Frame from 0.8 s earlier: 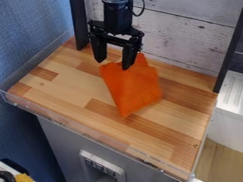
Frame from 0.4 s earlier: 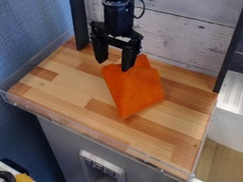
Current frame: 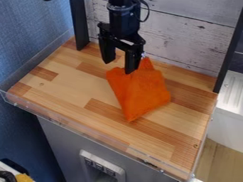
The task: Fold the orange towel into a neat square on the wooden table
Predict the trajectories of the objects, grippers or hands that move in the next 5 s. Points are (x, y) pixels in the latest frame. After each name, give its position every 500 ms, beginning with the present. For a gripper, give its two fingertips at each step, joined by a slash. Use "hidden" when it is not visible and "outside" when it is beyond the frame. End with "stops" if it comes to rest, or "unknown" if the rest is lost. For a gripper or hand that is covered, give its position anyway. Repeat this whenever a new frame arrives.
orange towel: (139, 89) (143, 88) (146, 88) (145, 90) (145, 92) (145, 92) (143, 89) (136, 83) (126, 80) stops
black robot gripper: (109, 62)/(130, 73) (115, 58)/(133, 70) (121, 60)/(136, 71) (127, 72)/(136, 79) (132, 84)/(137, 86) (134, 88)/(137, 89) (131, 86)/(134, 87) (125, 81)/(128, 82) (114, 79)/(117, 80) (113, 72)/(129, 76) (117, 62)/(138, 67)

